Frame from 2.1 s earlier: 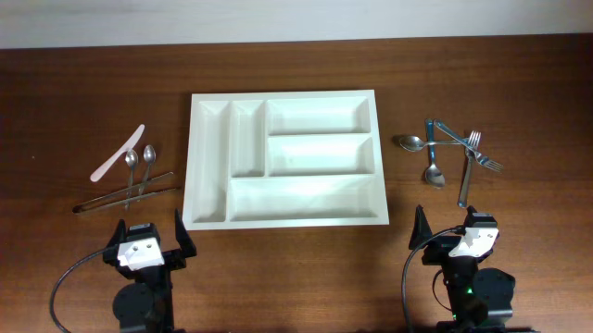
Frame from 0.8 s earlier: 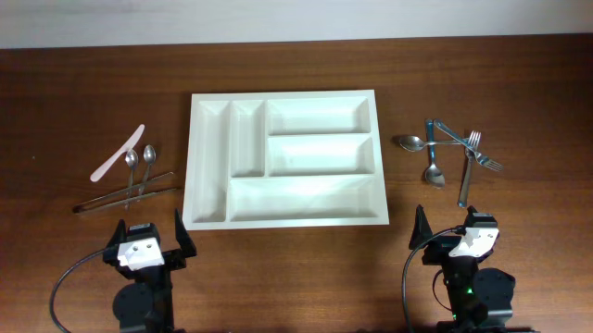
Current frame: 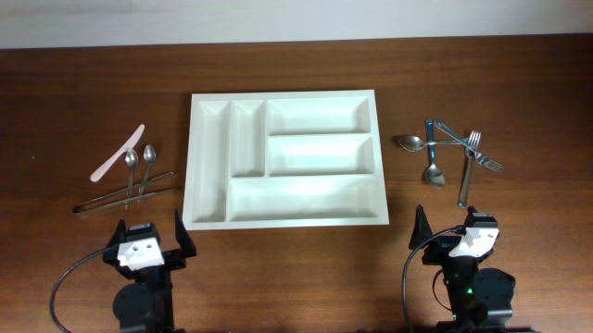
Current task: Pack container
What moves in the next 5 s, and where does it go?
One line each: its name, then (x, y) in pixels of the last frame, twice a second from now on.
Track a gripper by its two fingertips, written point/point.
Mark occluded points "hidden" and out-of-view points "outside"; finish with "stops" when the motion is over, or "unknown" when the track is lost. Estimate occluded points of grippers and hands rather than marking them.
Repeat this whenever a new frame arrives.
robot's right gripper: (420, 207)/(467, 208) (435, 196)/(486, 199) (440, 127)/(496, 135) (408, 102)/(454, 110) (414, 113)/(452, 125) (444, 115)/(489, 131) (478, 128)/(525, 142) (455, 142)/(479, 164) (483, 138)/(499, 164) (512, 152)/(527, 177) (503, 157)/(519, 180)

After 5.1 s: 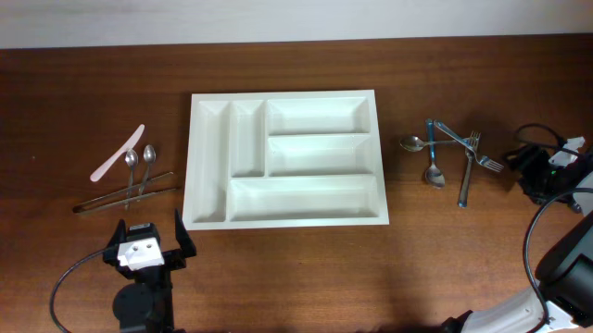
metal fork: (471, 147) (471, 147) (466, 144) (465, 137) (467, 128) (458, 124) (449, 113) (393, 95) (340, 102) (328, 112) (325, 121)
robot's right gripper: (504, 156)/(519, 178) (482, 151)/(496, 170) (484, 157)/(491, 167) (485, 162)/(485, 162) (485, 155)/(485, 155) (480, 146)/(480, 146) (475, 136)/(475, 136) (428, 103)/(428, 104) (369, 110)/(369, 110) (361, 110)/(362, 110) (354, 108)/(365, 112)

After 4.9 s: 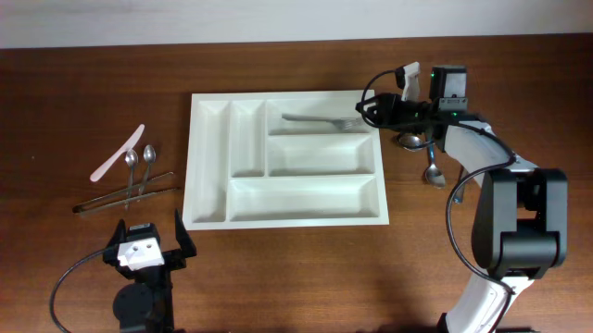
metal fork: (466, 165) (466, 165) (466, 165) (466, 165) (466, 165) (466, 165) (466, 165) (466, 165) (468, 162) (470, 159) (458, 139)
robot's right gripper: (357, 107)/(367, 111) (365, 111)/(381, 120) (430, 125)/(446, 140) (442, 147)/(462, 162) (452, 152)/(474, 165) (462, 151)/(484, 162) (454, 154)/(475, 164) (458, 158)/(470, 164) (464, 165)/(465, 166) (465, 170)/(465, 170) (472, 121)/(472, 121)

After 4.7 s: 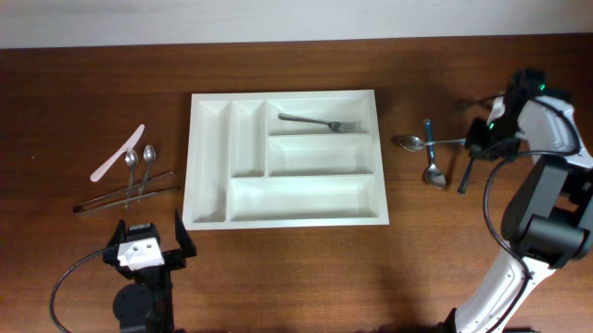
metal fork: (472, 157) (448, 127) (377, 107) (352, 113) (326, 119) (311, 122) stops
robot's right gripper: (473, 152)/(473, 152) (439, 114)/(440, 114) (364, 95)/(364, 95) (318, 97)/(318, 97) (309, 115)/(312, 92) (309, 71)/(341, 47) (382, 90)/(415, 92) (430, 119)/(460, 134) (428, 129)/(448, 147) (425, 125)/(437, 148) (424, 138)/(433, 158)

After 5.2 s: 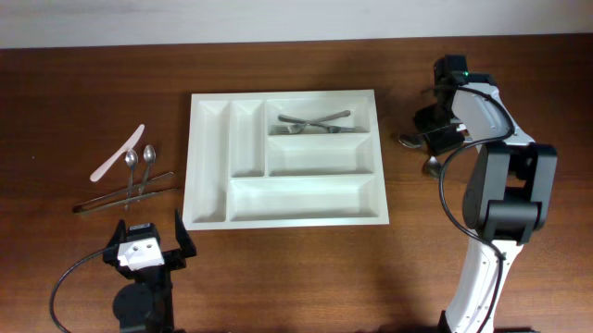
robot's right gripper: (424, 134)/(435, 153) (425, 136)/(444, 149) (423, 135)/(442, 145) (406, 125)/(426, 131) (391, 128)/(409, 133) (393, 131)/(410, 136) (396, 136)/(413, 141) (397, 133)/(413, 138) (398, 140)/(409, 144) (407, 139)/(407, 139) (408, 138)/(408, 138)

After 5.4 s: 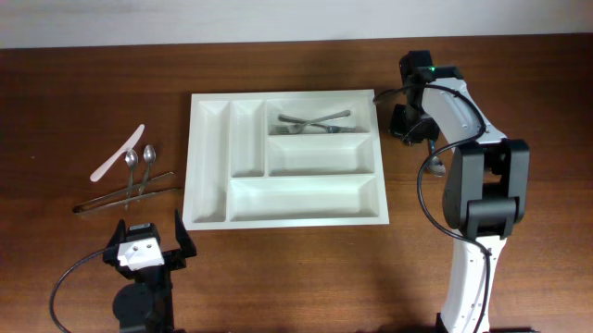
large metal spoon: (433, 137) hidden hidden (345, 98) (330, 109) (319, 118) (322, 125) (328, 133) (327, 143) (322, 154) (319, 161)
robot's right gripper: (411, 140)/(411, 140) (416, 141)/(416, 141) (415, 107)/(415, 107) (358, 108)/(358, 108) (341, 136)/(341, 136) (339, 146)/(339, 146) (345, 146)/(345, 146) (353, 151)/(353, 151) (353, 162)/(353, 162) (352, 176)/(351, 159) (342, 105)/(355, 87)

